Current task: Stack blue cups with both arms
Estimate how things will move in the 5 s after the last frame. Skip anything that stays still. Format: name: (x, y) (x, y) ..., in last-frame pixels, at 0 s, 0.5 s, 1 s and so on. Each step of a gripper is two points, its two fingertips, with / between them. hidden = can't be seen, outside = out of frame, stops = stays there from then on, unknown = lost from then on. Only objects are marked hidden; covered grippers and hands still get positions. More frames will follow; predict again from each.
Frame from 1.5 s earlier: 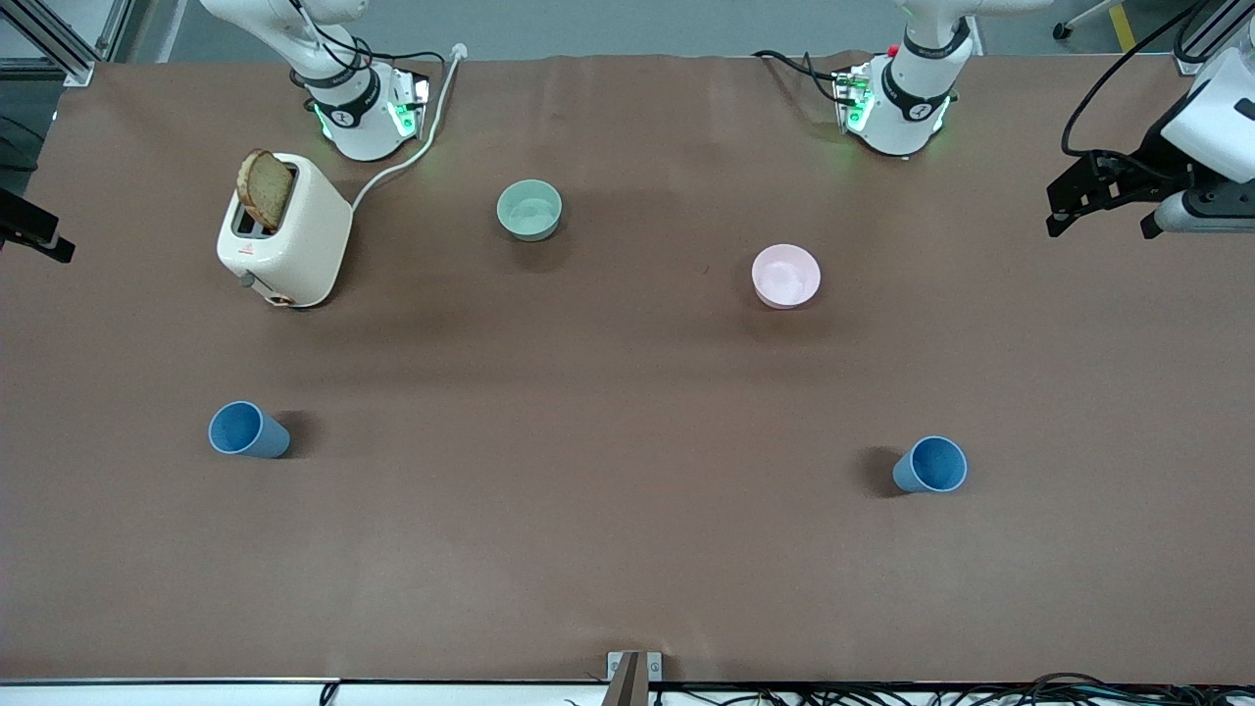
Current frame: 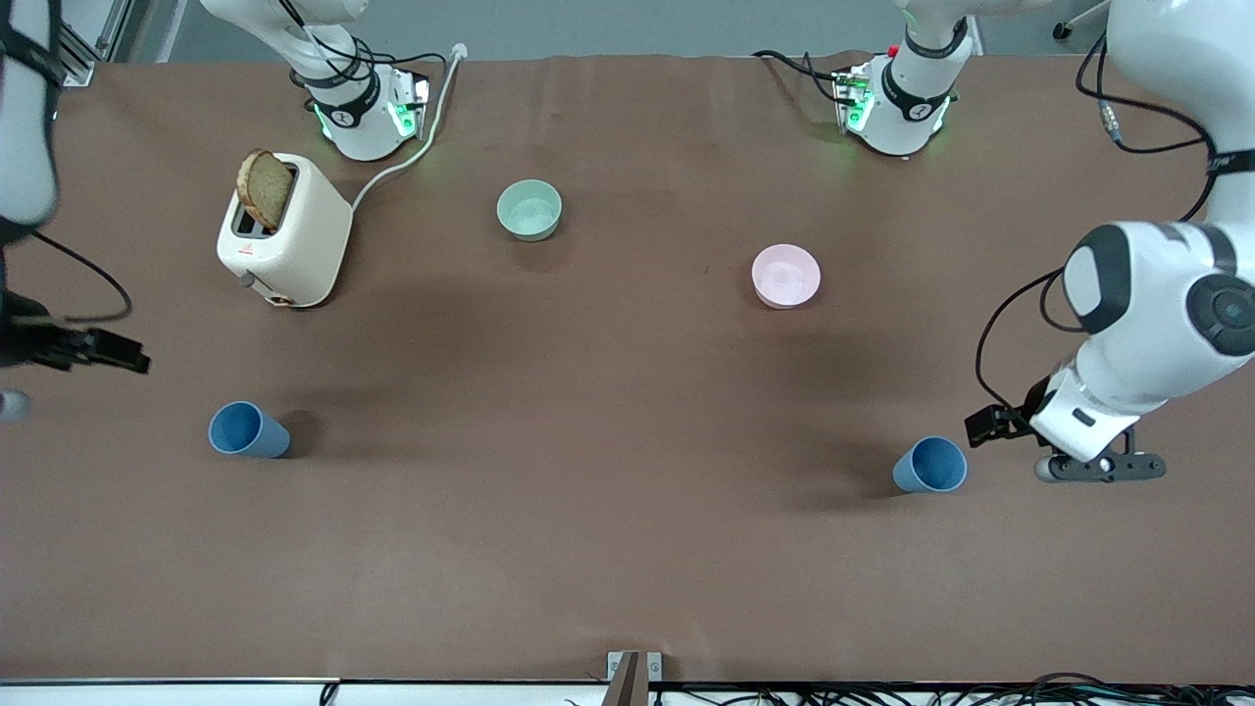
blue cup: (247, 429) (247, 429) (247, 429) (247, 429) (249, 426) (222, 426) (227, 417) (340, 410) (481, 372) (586, 345) (633, 332)
blue cup: (931, 467) (931, 467) (931, 467) (919, 461) (878, 441) (716, 380) (645, 359) stops
robot's left gripper: (973, 444)/(1035, 442) (949, 453)/(996, 452) (951, 456)/(979, 455) (954, 461)/(960, 461) (931, 449)/(934, 449) (740, 379)/(743, 378) (663, 351)/(666, 350) (653, 357)/(664, 355) (707, 379)/(763, 366) (879, 341)/(956, 330) (1001, 290)/(1085, 290)
robot's right gripper: (76, 367)/(147, 369) (161, 419)/(220, 419) (191, 434)/(247, 433) (206, 435)/(251, 435) (231, 434)/(232, 434) (203, 428)/(205, 428) (202, 417)/(204, 418) (323, 408)/(325, 409) (464, 371)/(466, 371) (582, 335)/(584, 336) (610, 335)/(612, 336)

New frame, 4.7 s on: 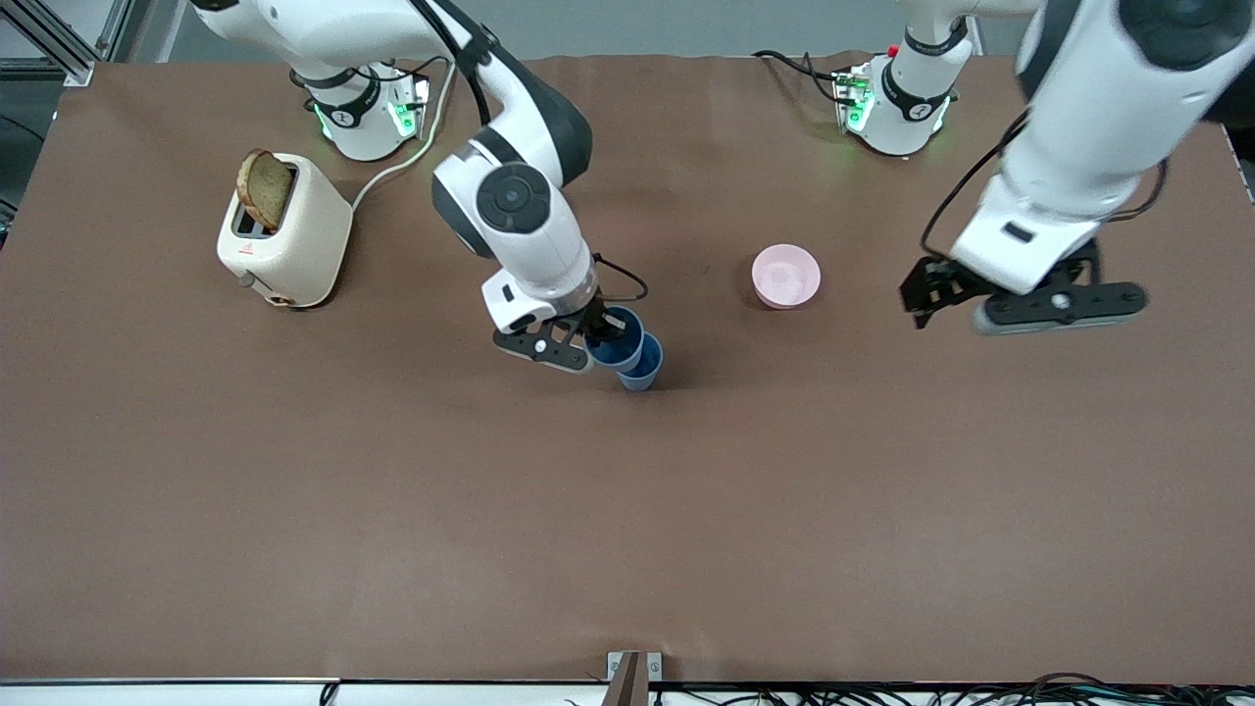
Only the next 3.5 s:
blue cup: (616, 337) (639, 329) (643, 328) (644, 335) (644, 343) (639, 355) stops
robot's left gripper: (921, 321)/(1003, 315) (1024, 278)/(1107, 279) (1015, 242)/(1097, 246) (1029, 232)/(1113, 233) (1029, 235)/(1113, 237) (1034, 243)/(1119, 245) stops
robot's right gripper: (594, 339)/(596, 340) (616, 331)/(618, 331) (619, 329)/(621, 330) (616, 333)/(618, 333) (622, 341)/(624, 342) (612, 349)/(631, 353) (580, 341)/(622, 353) (320, 327)/(387, 352)

